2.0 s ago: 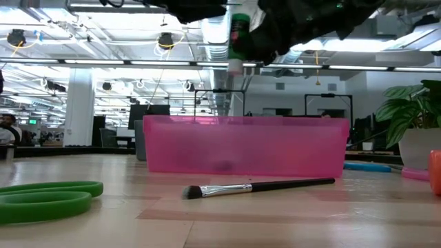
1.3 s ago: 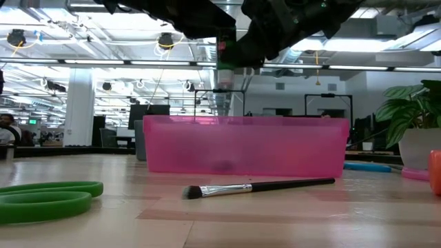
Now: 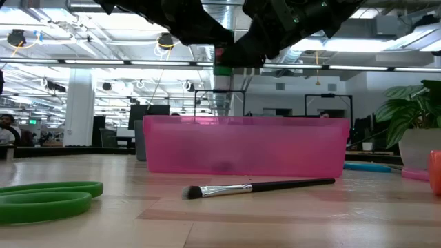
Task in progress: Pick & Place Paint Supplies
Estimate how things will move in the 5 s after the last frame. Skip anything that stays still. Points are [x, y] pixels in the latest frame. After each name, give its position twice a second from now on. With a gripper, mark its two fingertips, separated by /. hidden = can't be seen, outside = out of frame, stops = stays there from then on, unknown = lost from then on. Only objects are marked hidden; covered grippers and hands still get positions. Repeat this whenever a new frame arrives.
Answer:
green paint bottle with white cap: [223, 60] [206, 51] [189, 43] [194, 25] [215, 9] [224, 5] [225, 8] [238, 19] [256, 45] [274, 67] [282, 90]
robot's left gripper: [228, 41]/[229, 37] [201, 41]/[203, 39] [174, 34]/[176, 24] [184, 30]/[185, 18] [204, 10]/outside [213, 8]/outside [214, 11]/outside [216, 48]/[224, 32] [209, 38]/[212, 32] [191, 47]/[191, 43] [190, 53]/[190, 49]
robot's right gripper: [224, 57]/[222, 65] [250, 56]/[246, 64] [253, 34]/[252, 39] [238, 15]/[241, 17] [230, 11]/[238, 8] [232, 11]/[239, 8] [236, 10]/[240, 9] [244, 19]/[250, 17] [262, 46]/[267, 44] [277, 53]/[280, 53] [284, 89]/[286, 90]

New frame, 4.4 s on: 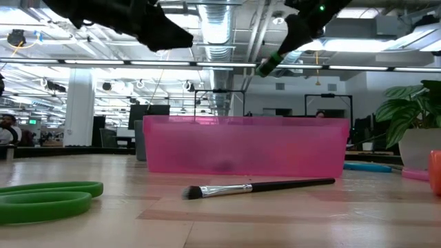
green paint bottle with white cap: [272, 61] [282, 90] hidden hidden hidden hidden hidden hidden hidden hidden hidden
robot's left gripper: [192, 44]/[192, 39] [190, 53]/[190, 49] stops
robot's right gripper: [277, 53]/[280, 53] [283, 80]/[285, 81] [285, 115]/[287, 115] [280, 124]/[281, 124] [275, 123]/[276, 124] [277, 123]/[279, 124] [285, 124]/[286, 125] [289, 124]/[289, 125] [291, 127]/[292, 127] [290, 127]/[291, 127] [287, 126]/[287, 127]

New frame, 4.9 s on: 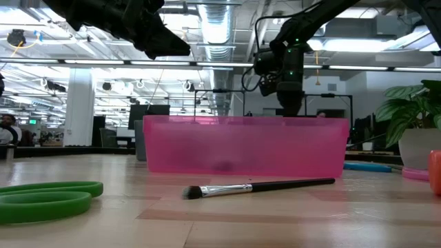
robot's left gripper: [190, 53]/[189, 49] [188, 55]/[188, 52] [184, 65]/[182, 63] [185, 62]/[184, 59] [196, 33]/[196, 31] [201, 14]/[202, 12] outside stops
robot's right gripper: [287, 126]/[288, 127] [284, 107]/[285, 108] [275, 66]/[275, 72] [282, 64]/[282, 71] [292, 64]/[290, 72] [307, 75]/[305, 84] [339, 114]/[340, 118] [349, 133]/[347, 132] [359, 153]/[355, 153] [346, 149]/[349, 151] [350, 151]/[357, 153]

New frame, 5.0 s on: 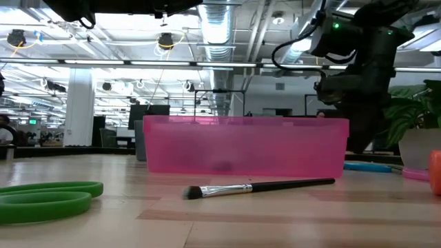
blue scissors: [361, 167] [362, 167] [362, 167] [361, 156] [358, 145] [341, 127] [307, 108] [274, 73] [266, 35] [260, 40] [258, 39]
pink scissors: [422, 174] [422, 174] [421, 174] [412, 174] [399, 172] [396, 170] [400, 170] stops
robot's left gripper: [200, 0]/outside [200, 0]/outside outside [200, 0]/outside [200, 0]/outside [200, 0]/outside [200, 0]/outside [200, 1]/outside [206, 18]/[208, 18] [219, 21]/[225, 17] [226, 23]/[232, 19]
robot's right gripper: [350, 151]/[357, 153] [357, 170]/[363, 171] [362, 171]/[363, 171] [367, 165]/[367, 165] [353, 146]/[353, 146] [340, 130]/[340, 130] [313, 112]/[313, 112] [276, 77]/[276, 77] [266, 45]/[266, 45] [261, 51]/[261, 51] [257, 49]/[257, 49]

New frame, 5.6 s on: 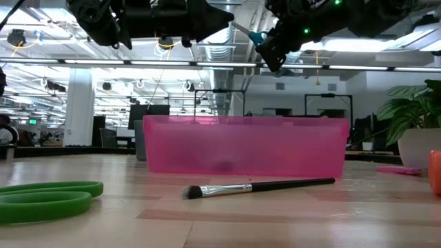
blue scissors: [256, 40] [254, 35] [253, 34] [253, 34] [251, 35] [238, 45] [215, 61] [192, 77] [173, 90] hidden hidden
robot's left gripper: [228, 23]/[233, 17] [231, 23]/[235, 17] [230, 22]/[234, 16] [231, 19]/[231, 18] [230, 22]/[230, 22] [225, 29]/[225, 29] [217, 55]/[217, 55] [169, 59]/[169, 59] [163, 68]/[163, 68] [159, 81]/[159, 81] [163, 89]/[163, 89]
robot's right gripper: [257, 49]/[257, 49] [252, 44]/[252, 44] [252, 44]/[252, 44] [251, 43]/[251, 43] [250, 42]/[252, 39] [248, 38]/[251, 35] [257, 44]/[261, 40] [279, 47]/[283, 43] [291, 45]/[295, 43] stops

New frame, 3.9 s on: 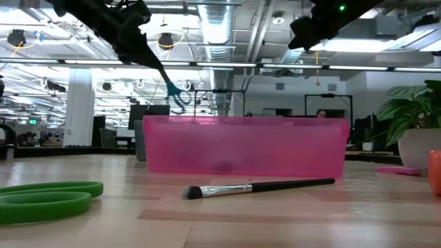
robot's left gripper: [162, 68]/[162, 68] [159, 81]/[159, 81] [162, 85]/[162, 85] [167, 106]/[167, 106] [166, 107]/[166, 107] [164, 109]/[164, 109] [170, 105]/[172, 104] [180, 93]/[181, 91] [193, 74]/[193, 72] [184, 46]/[182, 43] [177, 51]/[177, 49]
robot's right gripper: [289, 46]/[293, 44] [292, 45]/[295, 43] [291, 45]/[294, 44] [291, 46]/[294, 44] [288, 52]/[292, 51] [287, 53]/[291, 51] [287, 53]/[291, 51] [286, 56]/[290, 54] [285, 71]/[287, 71] [292, 82]/[295, 81] [303, 86]/[306, 85]

